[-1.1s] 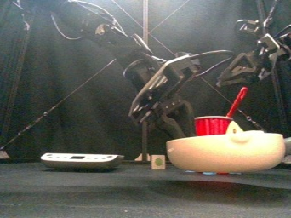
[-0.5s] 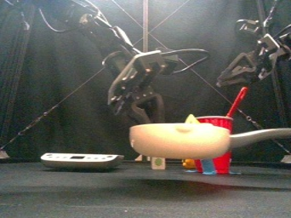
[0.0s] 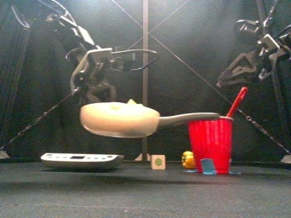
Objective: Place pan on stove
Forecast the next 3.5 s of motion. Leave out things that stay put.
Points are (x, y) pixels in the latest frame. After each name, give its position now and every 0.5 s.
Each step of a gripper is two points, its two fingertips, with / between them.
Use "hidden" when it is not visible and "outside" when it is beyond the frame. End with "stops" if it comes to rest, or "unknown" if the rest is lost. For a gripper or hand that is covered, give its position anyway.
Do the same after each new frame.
cream pan with grey handle: (125, 120) (99, 127) (101, 128) (99, 139) (97, 141) (95, 143) (97, 144) (98, 145)
pale yellow apple slice: (132, 110) (106, 120) (105, 122) (104, 133) (102, 135) (100, 137) (102, 138) (103, 139)
left gripper: (110, 117)/(105, 118) (87, 125)/(82, 126) (87, 128)/(83, 129) (85, 139)/(80, 139) (83, 141)/(78, 141) (81, 143)/(75, 143) (84, 142)/(73, 143) (86, 142)/(70, 143)

